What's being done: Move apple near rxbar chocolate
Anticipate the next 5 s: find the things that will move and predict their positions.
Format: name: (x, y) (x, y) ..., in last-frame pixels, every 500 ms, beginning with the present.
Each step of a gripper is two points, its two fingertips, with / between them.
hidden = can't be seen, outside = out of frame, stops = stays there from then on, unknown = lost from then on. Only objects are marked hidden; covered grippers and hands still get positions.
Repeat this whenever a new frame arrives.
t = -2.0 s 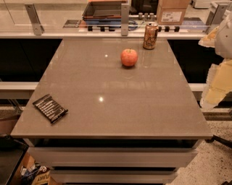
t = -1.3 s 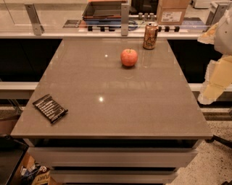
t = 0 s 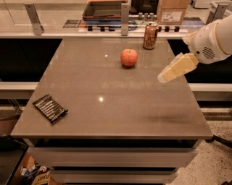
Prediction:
red apple: (129, 58) (129, 58) (129, 58) (129, 58) (129, 58) (129, 58) (129, 58) (129, 58) (128, 58) (126, 59) (125, 60)
white gripper with yellow fingers: (160, 79)/(183, 38) (153, 74)/(181, 37) (152, 71)/(182, 34) (145, 68)/(173, 37) (140, 65)/(167, 38) (135, 62)/(161, 40) (128, 60)/(153, 40) (119, 63)/(143, 45) (116, 63)/(136, 47) (115, 62)/(131, 49) (115, 61)/(127, 51)

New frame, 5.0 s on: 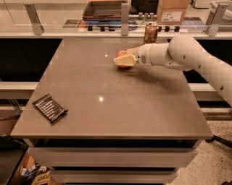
red apple: (125, 60) (124, 60) (123, 60) (122, 59) (123, 59) (121, 60) (113, 65) (101, 72) (93, 81) (87, 88) (86, 92)
white gripper with yellow fingers: (115, 61)/(127, 51) (115, 60)/(126, 51) (114, 60)/(125, 51) (113, 60)/(124, 51) (114, 59)/(124, 50) (111, 62)/(122, 50) (103, 68)/(113, 54) (91, 78)/(101, 61) (82, 88)/(92, 69) (76, 96)/(87, 76) (75, 100)/(86, 80)

